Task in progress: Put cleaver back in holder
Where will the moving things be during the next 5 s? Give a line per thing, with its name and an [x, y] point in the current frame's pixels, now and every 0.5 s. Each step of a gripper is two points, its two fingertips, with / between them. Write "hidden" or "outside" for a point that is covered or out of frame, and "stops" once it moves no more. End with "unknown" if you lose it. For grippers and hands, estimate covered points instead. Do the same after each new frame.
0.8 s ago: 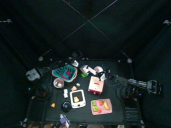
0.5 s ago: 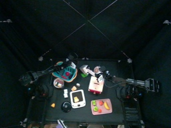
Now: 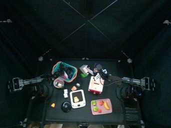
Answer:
toy cleaver: [90, 72] [89, 71] [88, 71] [87, 71] stops
robot's left gripper: [72, 69]/[74, 72] [68, 72]/[70, 76] stops
robot's right gripper: [92, 75]/[94, 74] [91, 74]/[93, 73] [90, 74]/[92, 73] [90, 74]/[92, 72] stops

